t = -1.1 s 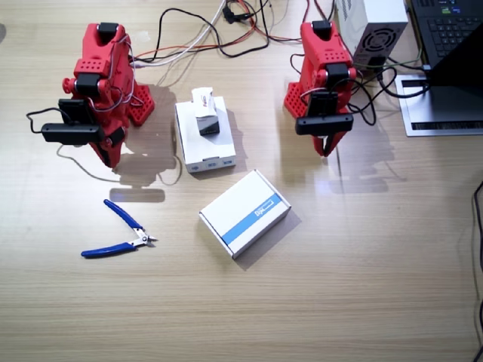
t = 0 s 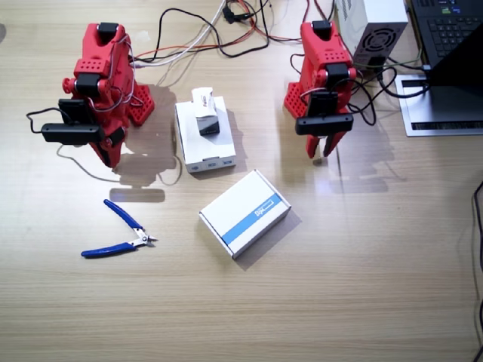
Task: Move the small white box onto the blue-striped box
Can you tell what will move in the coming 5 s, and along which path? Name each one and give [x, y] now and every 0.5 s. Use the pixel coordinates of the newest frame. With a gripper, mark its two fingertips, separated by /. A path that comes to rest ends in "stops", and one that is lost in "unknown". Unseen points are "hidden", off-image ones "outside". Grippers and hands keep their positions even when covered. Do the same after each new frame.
small white box: [205, 112] [205, 112] [205, 112] [205, 112] [205, 112] [206, 112] [208, 114] [217, 120] [233, 156] [249, 193] [245, 196]
right gripper: [311, 158]/[326, 156] [292, 157]/[320, 156] [259, 94]/[294, 107] [211, 84]/[248, 98] [191, 96]/[228, 108] [186, 107]/[221, 118] [193, 120]/[220, 128] [206, 126]/[228, 133] [222, 159]/[244, 167] [239, 193]/[260, 201] [241, 187]/[272, 194]

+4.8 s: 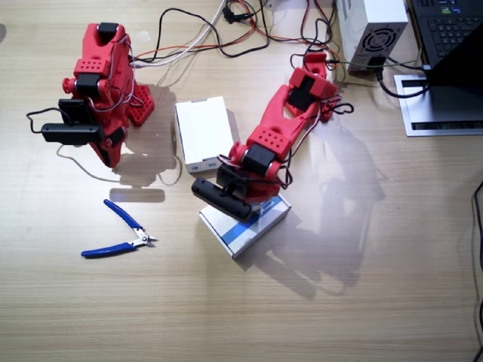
right gripper: [231, 192]/[260, 202] [257, 181]/[291, 182] [291, 181]/[311, 185] [312, 167]/[323, 169] [331, 158]/[334, 158] [325, 157]/[328, 158] stops

